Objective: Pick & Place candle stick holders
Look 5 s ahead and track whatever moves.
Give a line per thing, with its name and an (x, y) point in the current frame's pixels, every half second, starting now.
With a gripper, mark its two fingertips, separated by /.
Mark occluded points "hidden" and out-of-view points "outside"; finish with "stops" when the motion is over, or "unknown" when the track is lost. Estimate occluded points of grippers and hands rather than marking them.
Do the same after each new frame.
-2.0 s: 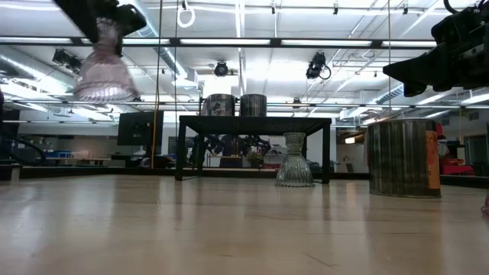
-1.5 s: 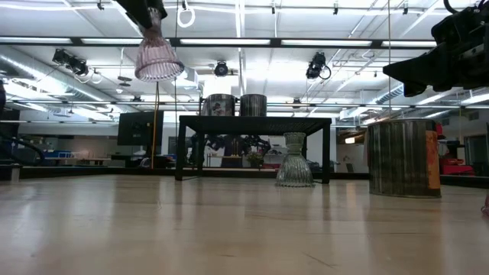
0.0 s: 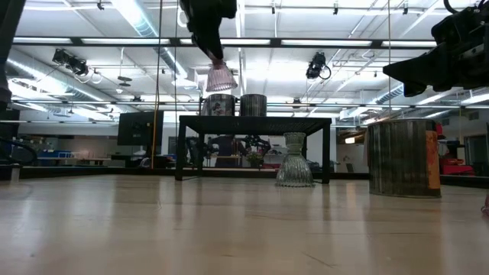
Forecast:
pink ribbed glass candle holder: (220, 74) (221, 84) (222, 93) (222, 101) stops
robot's left gripper: (218, 64)/(220, 59) (220, 85)/(219, 83) (223, 87)/(222, 84) (225, 93)/(224, 90) (223, 94)/(223, 90) (223, 94)/(222, 91) (222, 94)/(222, 91) (222, 94)/(222, 90) (222, 94)/(222, 90) (225, 97)/(224, 93) (226, 97)/(225, 93)

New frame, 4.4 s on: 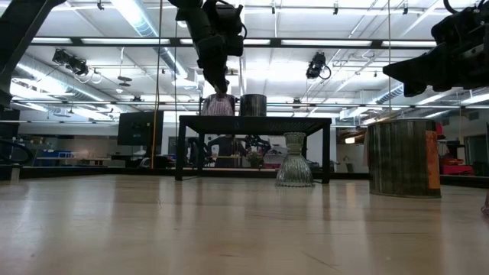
robot's left gripper: (224, 97)/(224, 93) (225, 97)/(225, 93) (225, 99)/(225, 96) (226, 99)/(225, 96) (225, 99)/(225, 95) (225, 99)/(225, 95) (225, 100)/(225, 95) (225, 100)/(225, 94) (223, 92)/(224, 86) (217, 80)/(218, 72) (215, 69)/(215, 61)

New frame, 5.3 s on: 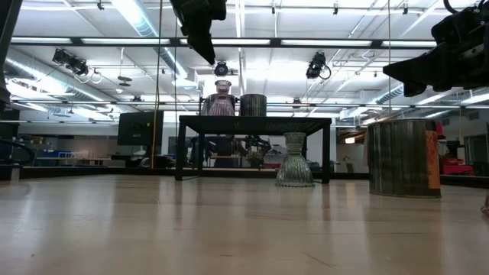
robot's left gripper: (213, 63)/(213, 58) (214, 60)/(214, 58) (214, 58)/(214, 58) (214, 58)/(214, 58) (219, 52)/(219, 52) (224, 37)/(224, 37) (227, 24)/(227, 24) (222, 2)/(222, 2) outside outside outside

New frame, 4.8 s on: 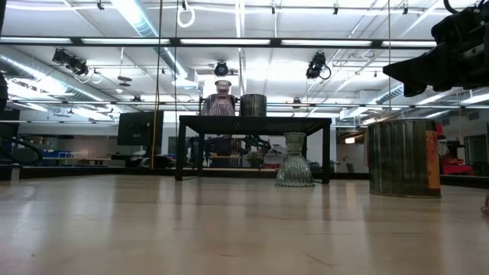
robot's left gripper: outside (216, 0)/(216, 0) (195, 24)/(195, 24) (178, 39)/(178, 39) (171, 31)/(171, 31) (154, 42)/(154, 42) (144, 41)/(144, 41) (134, 52)/(134, 52) (124, 62)/(124, 62) (118, 66)/(118, 66) (115, 60)/(115, 60)

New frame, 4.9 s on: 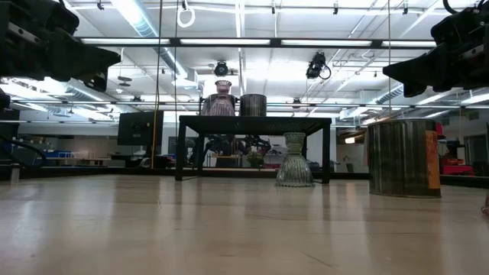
robot's right gripper: (385, 70)/(384, 70) (385, 70)/(384, 71) (385, 70)/(384, 70) (385, 70)/(384, 70) (385, 70)/(384, 71) (385, 70)/(384, 71) (385, 70)/(384, 71) (385, 70)/(384, 70) (385, 66)/(384, 67) (389, 34)/(387, 35) outside

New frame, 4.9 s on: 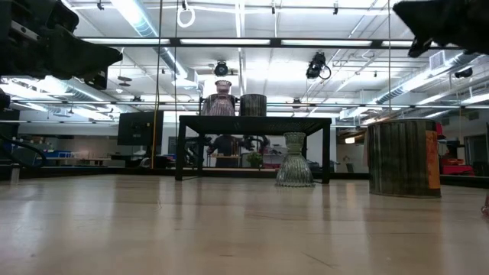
robot's right gripper: (396, 5)/(395, 6) outside outside outside outside outside outside outside outside outside outside

